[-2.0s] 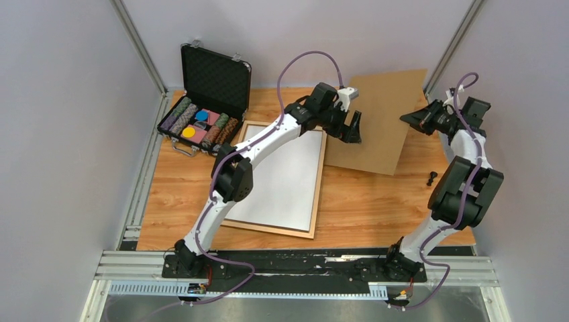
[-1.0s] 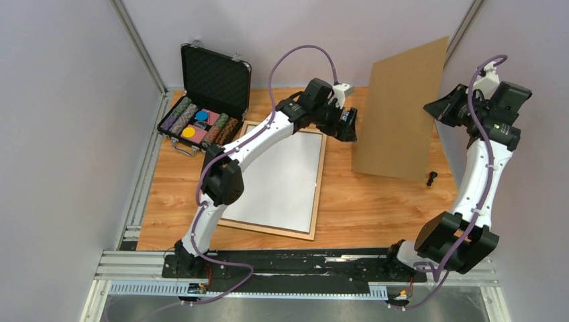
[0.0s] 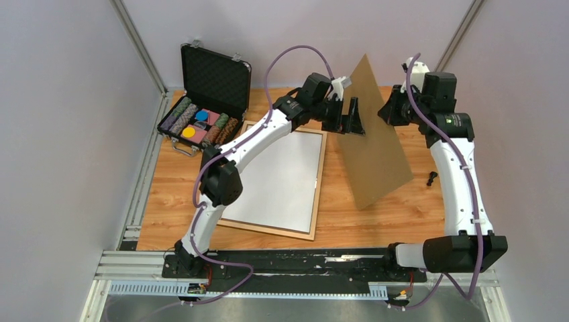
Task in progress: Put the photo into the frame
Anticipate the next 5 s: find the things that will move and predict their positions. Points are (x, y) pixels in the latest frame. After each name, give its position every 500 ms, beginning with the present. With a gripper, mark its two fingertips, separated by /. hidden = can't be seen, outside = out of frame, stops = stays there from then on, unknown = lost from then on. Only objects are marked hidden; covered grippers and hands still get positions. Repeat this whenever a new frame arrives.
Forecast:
brown backing board: (368, 141) (366, 145) (365, 146) (360, 147) (352, 148) (347, 149) (348, 149) (345, 149) (338, 151) (336, 155) (332, 159)
robot's left gripper: (346, 132)/(365, 133) (343, 134)/(362, 133) (339, 140)/(357, 137) (328, 127)/(346, 123) (325, 128)/(343, 122) (324, 135)/(342, 127) (326, 133)/(343, 125) (327, 131)/(344, 122) (327, 129)/(344, 120) (324, 140)/(337, 133) (316, 143)/(321, 141)
robot's right gripper: (380, 113)/(381, 113) (375, 118)/(376, 118) (367, 118)/(371, 118) (353, 119)/(367, 118) (343, 125)/(356, 123) (338, 134)/(350, 132) (341, 133)/(352, 132) (342, 135)/(352, 133) (341, 139)/(351, 137) (356, 140)/(366, 140) (361, 145)/(370, 146)

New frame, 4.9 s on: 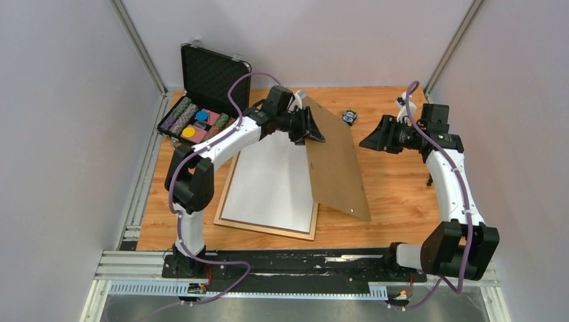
brown backing board: (334, 159) (325, 157) (314, 155) (298, 149) (281, 142) (268, 146) (261, 146) (265, 143) (274, 142) (291, 145) (300, 150)
wooden picture frame with white photo: (275, 179) (275, 179) (275, 179) (275, 179) (275, 179) (275, 179) (275, 179) (287, 177) (307, 173) stops
robot's left gripper: (318, 143)/(325, 139) (310, 139)/(311, 139) (296, 138)/(296, 138) (282, 135)/(282, 135) (259, 126)/(259, 126) (241, 133)/(241, 133) (235, 134)/(235, 134) (237, 131)/(237, 131) (247, 133)/(247, 133) (264, 133)/(264, 133) (273, 138)/(273, 138)
robot's right gripper: (361, 144)/(370, 145) (361, 149)/(370, 151) (361, 152)/(369, 153) (359, 152)/(368, 154) (350, 155)/(359, 157) (323, 161)/(332, 162) (317, 163)/(324, 163) (328, 158)/(331, 158) (346, 150)/(349, 151) (346, 147)/(352, 149) (360, 143)/(369, 147)

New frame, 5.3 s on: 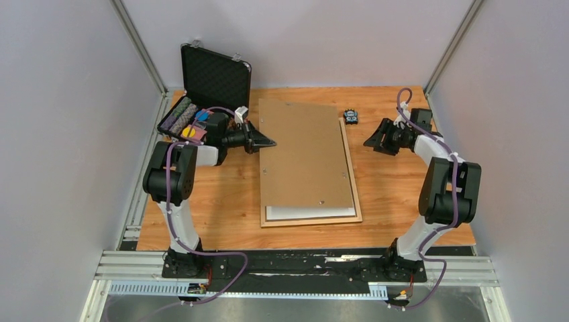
brown backing board: (304, 155) (306, 158) (307, 160) (308, 162) (309, 163) (309, 164) (309, 165) (309, 166) stops
robot's left gripper: (275, 143)/(275, 143) (279, 146)/(279, 146) (279, 148)/(279, 148) (282, 151)/(282, 151) (281, 152)/(281, 152) (281, 152)/(281, 152) (282, 153)/(282, 153) (282, 154)/(282, 154) (282, 157)/(282, 156) (279, 163)/(285, 153) (276, 165)/(286, 153)

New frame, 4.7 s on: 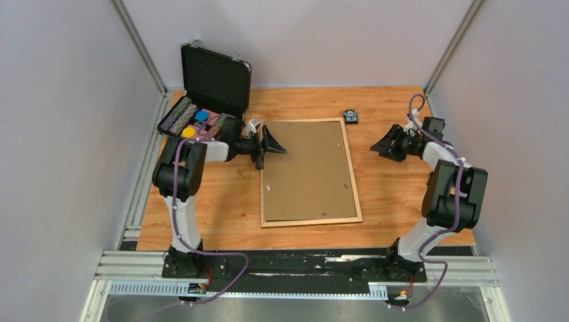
robot's left gripper: (277, 164)/(286, 151) (275, 166)/(286, 155) (269, 167)/(283, 157) (270, 167)/(285, 159) (267, 167)/(284, 161) (264, 164)/(282, 158) (259, 160)/(278, 156) (246, 141)/(267, 144) (243, 148)/(264, 152) (252, 159)/(266, 161) (260, 160)/(267, 161)
robot's right gripper: (372, 148)/(379, 153) (373, 148)/(380, 153) (373, 148)/(380, 153) (373, 148)/(380, 153) (374, 148)/(381, 153) (374, 148)/(381, 153) (374, 147)/(381, 153) (363, 142)/(379, 150) (334, 144)/(353, 142) (334, 151)/(352, 149) (343, 153)/(350, 153)

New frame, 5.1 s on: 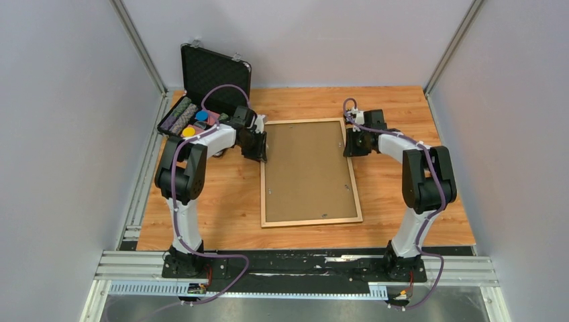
brown backing board: (309, 171) (309, 176) (308, 184) stops
wooden picture frame with white photo: (309, 171) (309, 176) (308, 184) stops
robot's right gripper: (345, 154)/(349, 154) (347, 162)/(350, 162) (346, 172)/(357, 171) (343, 163)/(354, 163) (344, 161)/(354, 161) (344, 161)/(354, 161) (345, 160)/(352, 160) (347, 160)/(352, 159) (347, 159)/(351, 158) stops

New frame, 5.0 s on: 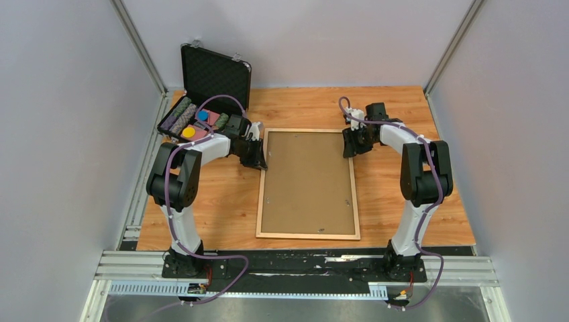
robot's right gripper: (344, 156)/(352, 154) (347, 155)/(352, 154) (346, 158)/(357, 154) (351, 175)/(363, 170) (349, 186)/(357, 184) (348, 173)/(351, 172) (343, 163)/(356, 160) (342, 184)/(355, 179) (341, 188)/(353, 183) stops

